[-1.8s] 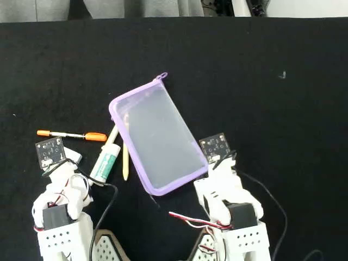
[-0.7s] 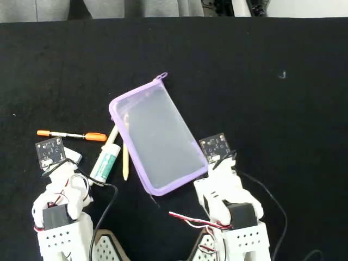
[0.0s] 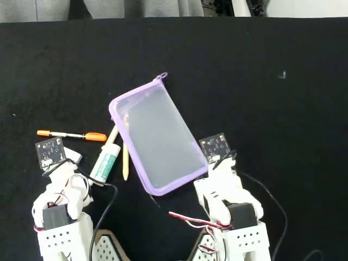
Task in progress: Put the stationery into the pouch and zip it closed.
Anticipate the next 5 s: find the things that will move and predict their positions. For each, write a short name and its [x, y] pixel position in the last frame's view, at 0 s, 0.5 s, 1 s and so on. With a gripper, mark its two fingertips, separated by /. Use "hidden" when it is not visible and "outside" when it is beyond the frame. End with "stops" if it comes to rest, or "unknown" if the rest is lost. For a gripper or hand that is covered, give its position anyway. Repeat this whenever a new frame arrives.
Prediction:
purple mesh zipper pouch: [159, 138] [159, 138] [159, 138] [159, 138] [159, 138] [159, 138] [159, 138] [161, 138] [169, 135] [175, 133] [175, 133]
right gripper: [211, 162]/[216, 160] [211, 162]/[216, 160] [211, 162]/[216, 160] [223, 160]/[229, 159] [213, 149]/[226, 144] [179, 137]/[200, 123] [131, 132]/[148, 110] [97, 122]/[112, 103] [115, 123]/[129, 106] [131, 109]/[145, 94] [129, 115]/[141, 98]

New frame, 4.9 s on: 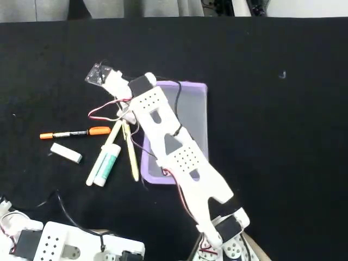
purple mesh zipper pouch: [175, 133] [175, 133] [175, 134] [175, 134] [175, 134] [175, 134] [166, 137] [154, 141] [142, 145] [151, 151] [150, 91]
right gripper: [129, 116]/[141, 98] [127, 113]/[140, 97] [125, 110]/[138, 96] [125, 108]/[136, 97] [127, 108]/[135, 99] [128, 107]/[133, 102] [126, 86]/[130, 82] [122, 61]/[127, 57] [119, 36]/[123, 32] [140, 0]/[149, 0] [165, 11]/[171, 7]

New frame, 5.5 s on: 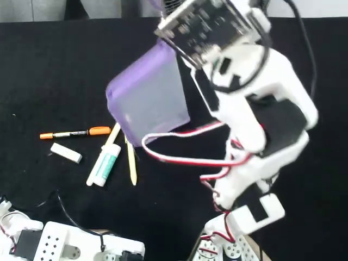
purple mesh zipper pouch: [148, 95] [210, 113] [196, 112] [204, 121] [223, 134] [209, 174] [190, 163] [192, 169] [202, 171] [210, 168] [203, 155]
left gripper: outside outside outside outside outside outside [10, 152]/[15, 150] [54, 118]/[59, 118] [127, 137]/[132, 140] [179, 161]/[183, 165] [182, 169]/[189, 176]
right gripper: [167, 0]/[175, 0] [233, 0]/[242, 0] [179, 3]/[188, 0] [193, 30]/[204, 24] [231, 64]/[246, 55] [251, 103]/[265, 95] [227, 67]/[237, 58] [226, 75]/[235, 66] [226, 75]/[235, 66] [225, 60]/[234, 53] [227, 35]/[235, 30]

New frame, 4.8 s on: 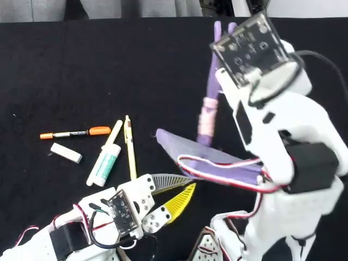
purple mesh zipper pouch: [214, 162] [188, 146] [185, 156] [209, 157] [230, 145] [239, 125] [239, 127] [239, 135] [239, 142] [239, 149] [222, 155]
left gripper: [193, 179]/[196, 183] [166, 152]/[180, 165] [101, 117]/[122, 125] [152, 145]/[165, 159] [189, 164]/[198, 182] [196, 163]/[205, 181] [196, 154]/[207, 169] [208, 154]/[218, 170] [219, 157]/[229, 176] [230, 160]/[240, 182] [220, 158]/[233, 180]
right gripper: [223, 38]/[232, 33] [232, 30]/[240, 25] [236, 56]/[244, 49] [230, 58]/[238, 52] [224, 60]/[232, 54] [216, 69]/[224, 62] [202, 89]/[209, 81] [187, 103]/[193, 94] [175, 101]/[181, 92] [163, 99]/[169, 91] [149, 95]/[155, 88]

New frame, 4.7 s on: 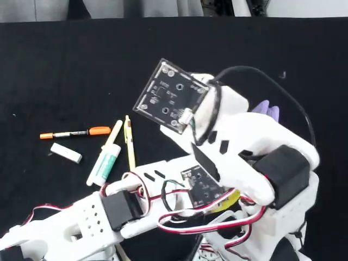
purple mesh zipper pouch: [239, 152] [210, 157] [181, 163] [164, 161] [165, 150] [167, 140] [175, 137] [182, 135] [187, 135] [183, 135] [162, 126]
left gripper: [235, 162]/[245, 185] [211, 156]/[226, 177] [186, 151]/[207, 169] [162, 145]/[187, 159] [137, 139]/[164, 146] [121, 134]/[149, 136] [140, 130]/[166, 136] [156, 128]/[178, 136] [165, 128]/[181, 136] [164, 129]/[178, 135] [151, 121]/[163, 129]
right gripper: [158, 98]/[164, 90] [143, 93]/[149, 86] [129, 89]/[134, 82] [125, 82]/[131, 74] [139, 70]/[145, 61] [155, 64]/[161, 54] [175, 86]/[182, 76] [189, 105]/[197, 96] [196, 118]/[205, 110] [201, 114]/[209, 104] [216, 57]/[225, 49]

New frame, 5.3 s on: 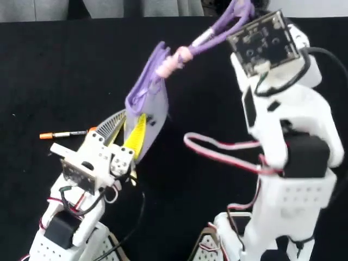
purple mesh zipper pouch: [143, 112] [134, 129] [132, 145] [132, 141] [128, 134] [143, 139] [173, 162] [183, 136] [176, 131] [178, 130] [179, 129]
yellow ballpoint pen: [130, 150] [130, 150] hidden hidden [125, 154] stops
left gripper: [129, 109]/[144, 114] [132, 111]/[145, 116] [138, 113]/[148, 117] [130, 107]/[141, 113] [123, 101]/[134, 107] [133, 105]/[151, 115] [136, 122]/[163, 137] [80, 115]/[114, 123] [42, 110]/[77, 108] [40, 112]/[72, 110] [37, 114]/[67, 113]
right gripper: [241, 13]/[249, 10] [244, 4]/[251, 2] [251, 18]/[257, 17] [251, 41]/[257, 40] [257, 40]/[264, 39] [262, 18]/[269, 16] [259, 0]/[268, 0] [263, 0]/[273, 0] [256, 2]/[266, 1] [254, 12]/[265, 7] [253, 21]/[263, 14]

